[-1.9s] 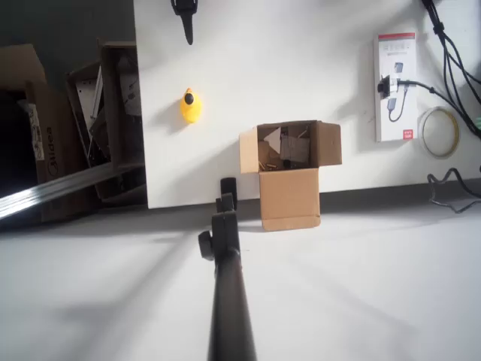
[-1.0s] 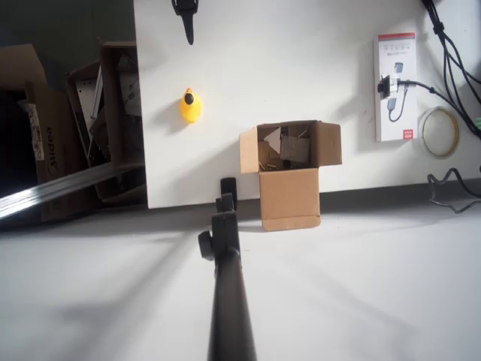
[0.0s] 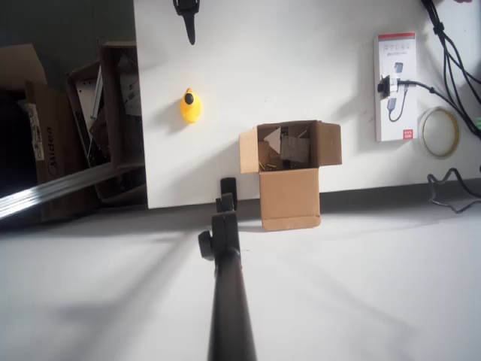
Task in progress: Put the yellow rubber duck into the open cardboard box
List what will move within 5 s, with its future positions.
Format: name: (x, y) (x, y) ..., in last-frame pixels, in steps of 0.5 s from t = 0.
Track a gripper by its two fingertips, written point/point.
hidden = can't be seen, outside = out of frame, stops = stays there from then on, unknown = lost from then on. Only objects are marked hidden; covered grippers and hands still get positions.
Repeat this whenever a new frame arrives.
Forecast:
black robot gripper: (192, 44)/(192, 42) (194, 44)/(193, 42) (195, 44)/(195, 43) (195, 50)/(195, 47) (192, 63)/(192, 59) (189, 76)/(189, 71) (193, 91)/(192, 83) (195, 103)/(193, 94) (192, 109)/(191, 99) stops

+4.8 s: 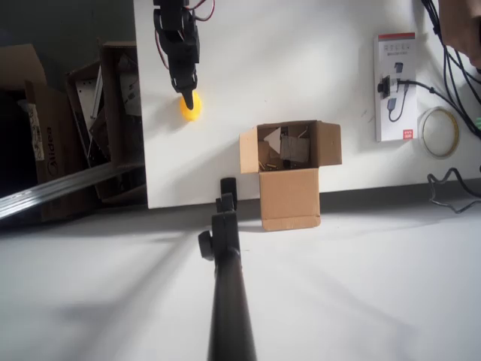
yellow rubber duck: (190, 104) (191, 103) (206, 100) (225, 96) (251, 101) (272, 114) (276, 126) (276, 131) (274, 138) (274, 148) (274, 157)
black robot gripper: (190, 109)/(189, 102) (191, 106)/(190, 100) (207, 101)/(205, 95) (227, 95)/(224, 91) (253, 99)/(250, 95) (274, 112)/(270, 108) (278, 124)/(274, 119) (280, 130)/(275, 121) (277, 127)/(271, 116) (266, 113)/(262, 106) (256, 99)/(253, 96)

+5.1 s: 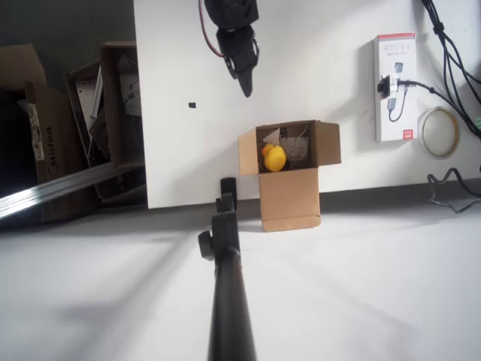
black robot gripper: (248, 96)/(246, 92) (209, 48)/(208, 45) (178, 7)/(178, 6) (175, 13)/(175, 11) (177, 26)/(177, 25) (182, 33)/(182, 31) (186, 37)/(186, 35) (188, 39)/(188, 37) stops

